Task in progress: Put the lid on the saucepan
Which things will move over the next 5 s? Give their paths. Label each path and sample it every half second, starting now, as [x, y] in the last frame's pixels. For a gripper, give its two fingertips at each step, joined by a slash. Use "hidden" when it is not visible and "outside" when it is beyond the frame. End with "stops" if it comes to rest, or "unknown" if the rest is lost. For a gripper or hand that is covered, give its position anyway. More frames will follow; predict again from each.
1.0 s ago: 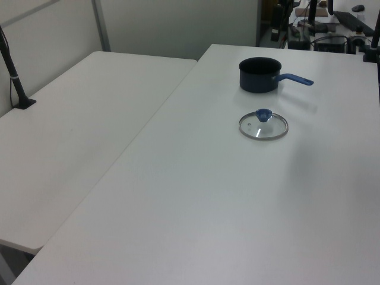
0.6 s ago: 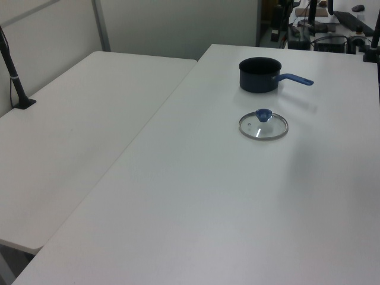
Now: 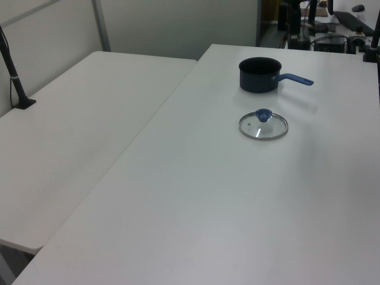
glass lid with blue knob: [264, 125] [264, 125] [264, 125] [262, 126] [254, 96] [251, 64] [256, 57] [259, 61] stops
gripper: [292, 34]/[293, 46] [279, 78]/[272, 92] [269, 105]/[263, 119] [267, 114]/[262, 124] [259, 92]/[253, 102] [261, 42]/[254, 49] [263, 45]/[257, 53] [265, 52]/[259, 59] stops

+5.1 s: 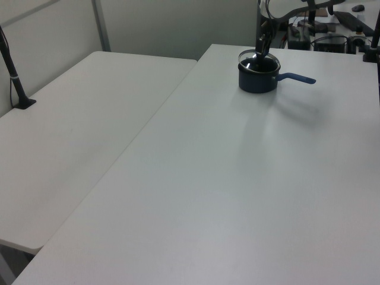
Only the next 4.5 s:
gripper: [266, 51]/[260, 59] [267, 48]/[261, 56] [269, 51]/[263, 59] [269, 50]/[263, 58] [269, 50]/[263, 57] [268, 49]/[261, 56] [268, 51]/[261, 58] [269, 48]/[259, 58] [275, 32]/[263, 42] [290, 19]/[279, 28]

